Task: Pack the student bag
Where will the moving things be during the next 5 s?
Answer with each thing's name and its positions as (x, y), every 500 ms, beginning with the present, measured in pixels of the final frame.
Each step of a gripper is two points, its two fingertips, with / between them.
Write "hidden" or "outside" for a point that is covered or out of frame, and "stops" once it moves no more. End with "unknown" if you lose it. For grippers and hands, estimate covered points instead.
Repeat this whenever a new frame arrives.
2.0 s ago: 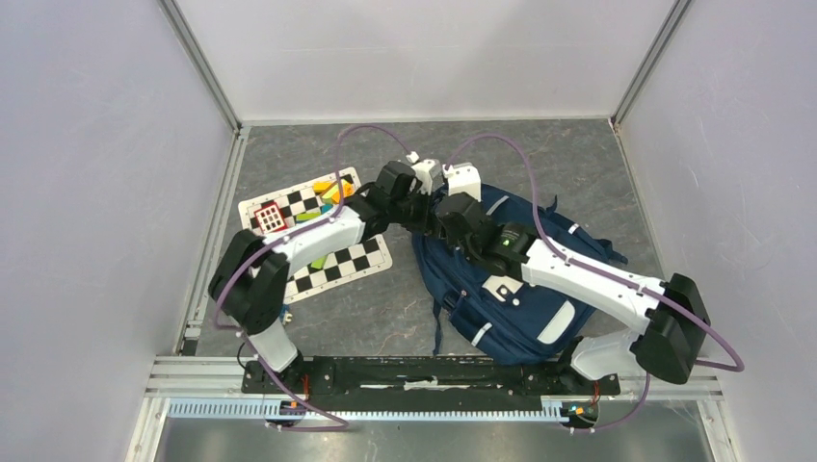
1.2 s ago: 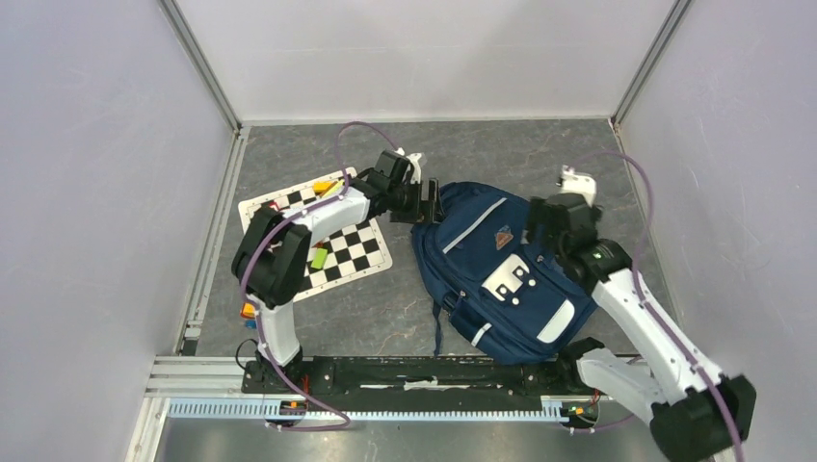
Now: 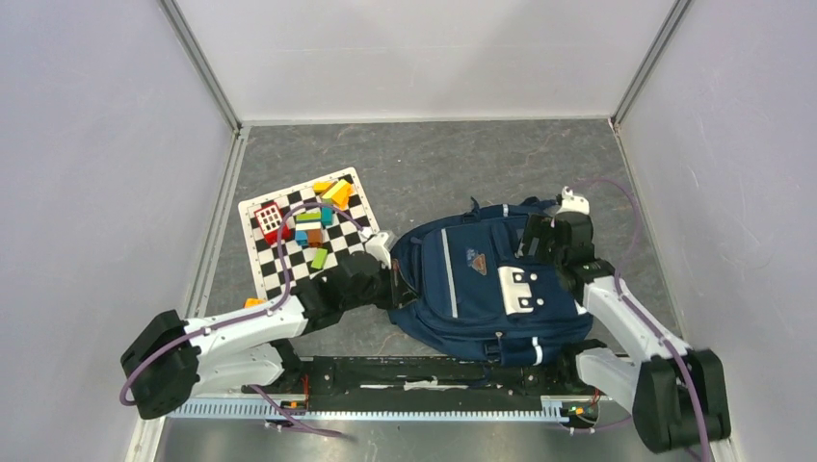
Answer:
navy blue backpack: (492, 283) (489, 282) (488, 282) (486, 283) (483, 284) (480, 285) (477, 286) (477, 286) (475, 287) stops
robot's left gripper: (418, 295)/(418, 295) (403, 292)/(428, 304) (383, 260)/(413, 262) (398, 269)/(400, 269) (390, 296)/(397, 298) (399, 286)/(409, 290) (397, 305)/(409, 313) (403, 317)/(407, 320) (406, 323)/(406, 323) stops
robot's right gripper: (521, 242)/(554, 247) (492, 208)/(521, 204) (530, 226)/(568, 231) (543, 273)/(578, 288) (529, 263)/(554, 274) (520, 241)/(545, 248) (518, 240)/(543, 246) (511, 252)/(541, 257) (509, 280)/(530, 283) (498, 298)/(520, 298) (500, 311)/(518, 310)

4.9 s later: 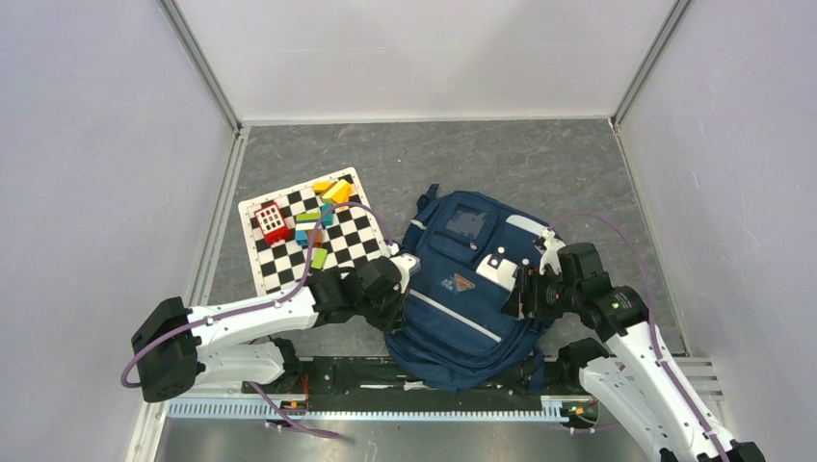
navy blue backpack: (471, 288) (468, 288) (463, 280) (458, 273) stops
robot's left gripper: (403, 325)/(403, 325) (402, 325)/(402, 325) (404, 325)/(404, 325) (419, 326)/(419, 326) (445, 332)/(445, 332) (472, 332)/(472, 332) (499, 326)/(499, 326) (508, 316)/(508, 316) (502, 279)/(538, 295) (429, 246)/(463, 256) (298, 199)/(337, 192)
robot's right gripper: (501, 310)/(519, 310) (498, 314)/(498, 314) (491, 289)/(491, 289) (493, 277)/(493, 277) (487, 273)/(487, 273) (489, 270)/(489, 270) (495, 269)/(495, 269) (499, 265)/(499, 265) (490, 247)/(517, 251) (534, 210)/(573, 213) (578, 204)/(626, 205)

